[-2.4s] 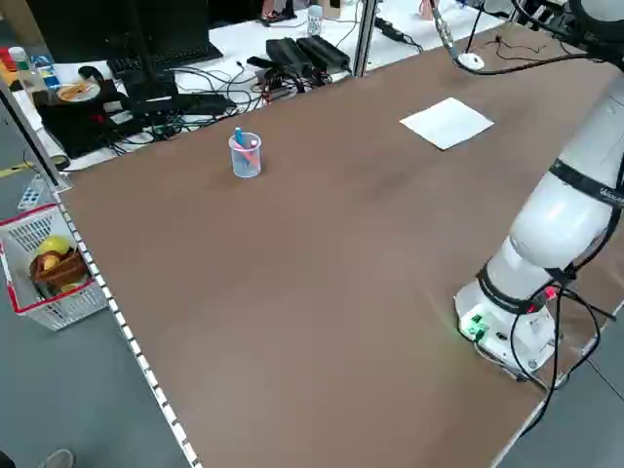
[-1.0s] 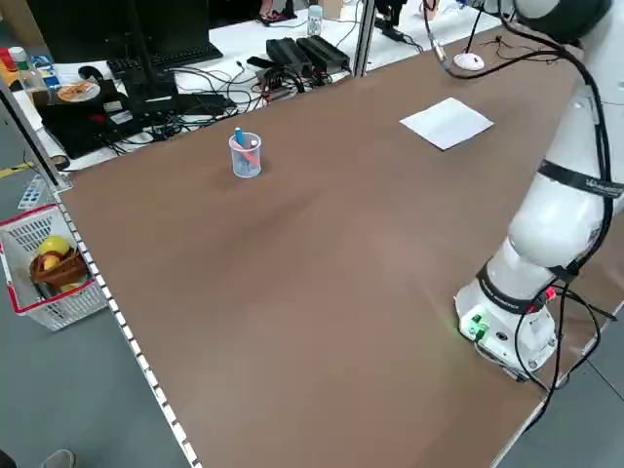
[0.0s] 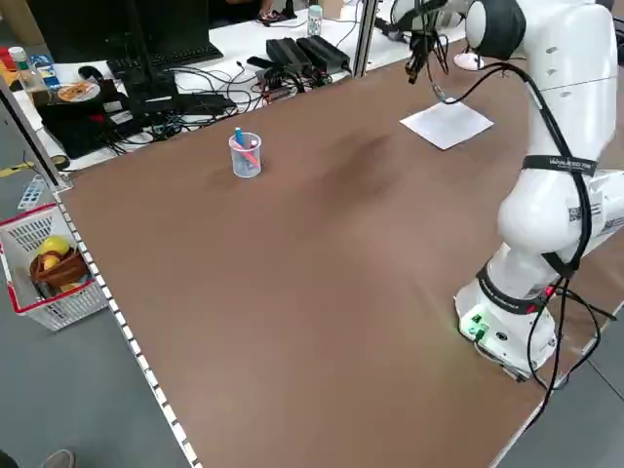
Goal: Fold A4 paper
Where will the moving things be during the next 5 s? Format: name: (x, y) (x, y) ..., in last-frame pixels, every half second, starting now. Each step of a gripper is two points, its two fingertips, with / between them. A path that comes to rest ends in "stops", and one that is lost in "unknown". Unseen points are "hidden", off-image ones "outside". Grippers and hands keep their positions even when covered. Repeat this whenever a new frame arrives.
left gripper: (409, 83)/(413, 83) (409, 99)/(413, 99) (409, 115)/(413, 115) (409, 123)/(413, 123) stops
right gripper: outside outside outside outside (484, 80)/(490, 83) (479, 89)/(485, 92) (473, 98)/(479, 101) (470, 103)/(476, 106) stops

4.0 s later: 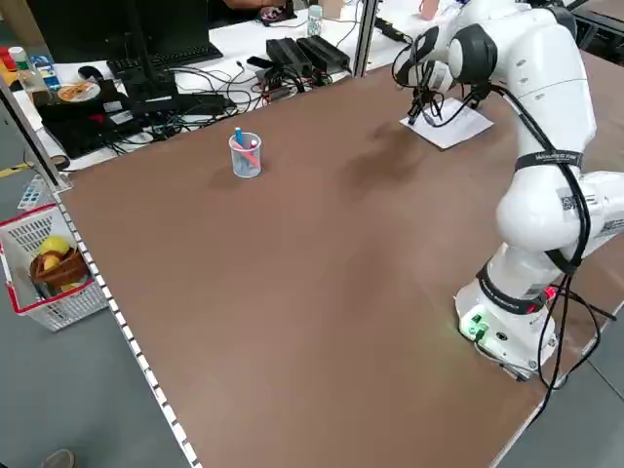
right gripper: (468, 106)/(474, 109) (469, 106)/(474, 109) (470, 106)/(474, 108) (471, 105)/(474, 107) (472, 102)/(475, 104) (473, 98)/(476, 100) (473, 96)/(476, 98) (474, 93)/(477, 95) stops

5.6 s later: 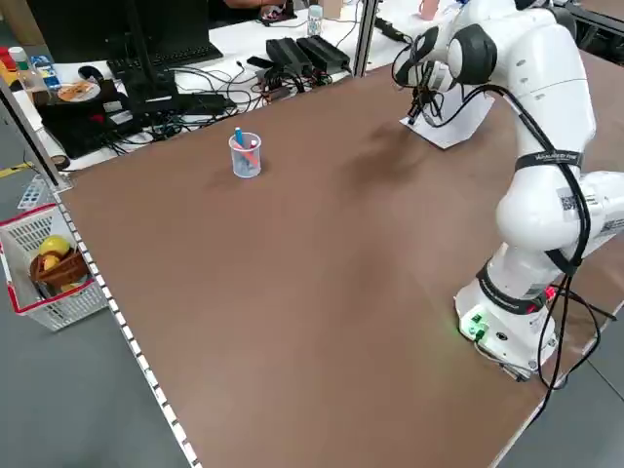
white sheet of paper: (448, 117) (446, 117) (445, 118) (443, 119) (442, 120) (440, 122) (439, 126) stops
left gripper: (409, 125)/(412, 125) (409, 125)/(412, 125) (409, 125)/(412, 125) (409, 125)/(412, 125) (409, 125)/(412, 125) (408, 122)/(411, 123) (405, 116)/(409, 117) (399, 109)/(403, 110) (394, 102)/(398, 103) (384, 94)/(388, 95) (371, 86)/(375, 87)
right gripper: (470, 89)/(473, 91) (468, 89)/(470, 91) (465, 91)/(468, 93) (461, 94)/(464, 96) (457, 98)/(460, 99) (454, 102)/(457, 104) (449, 109)/(452, 111) (447, 116)/(450, 117) (445, 123)/(448, 124) stops

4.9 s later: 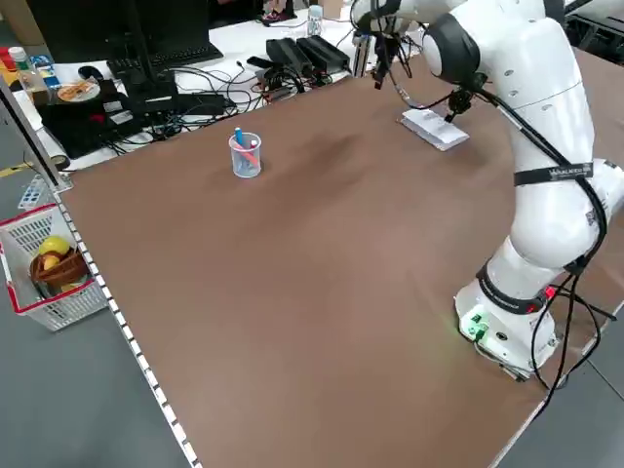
left gripper: (375, 88)/(379, 89) (353, 78)/(357, 79) (347, 76)/(354, 77) (342, 73)/(351, 75) (333, 70)/(346, 73) (312, 62)/(333, 65) (298, 48)/(327, 49) (297, 35)/(330, 34) (310, 30)/(341, 26) (322, 25)/(352, 18) (330, 21)/(359, 14)
right gripper: (446, 121)/(449, 122) (458, 123)/(462, 125) (457, 126)/(461, 127) (456, 128)/(459, 130) (454, 130)/(457, 131) (448, 128)/(452, 129) (442, 125)/(446, 126) (437, 122)/(441, 123) (433, 117)/(436, 118) (429, 113)/(432, 114) (428, 103)/(431, 104)

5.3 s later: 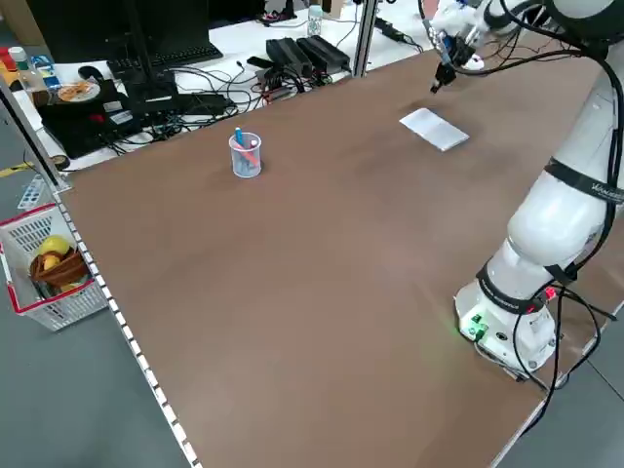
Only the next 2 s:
right gripper: (431, 92)/(435, 93) (476, 51)/(480, 52) outside outside outside

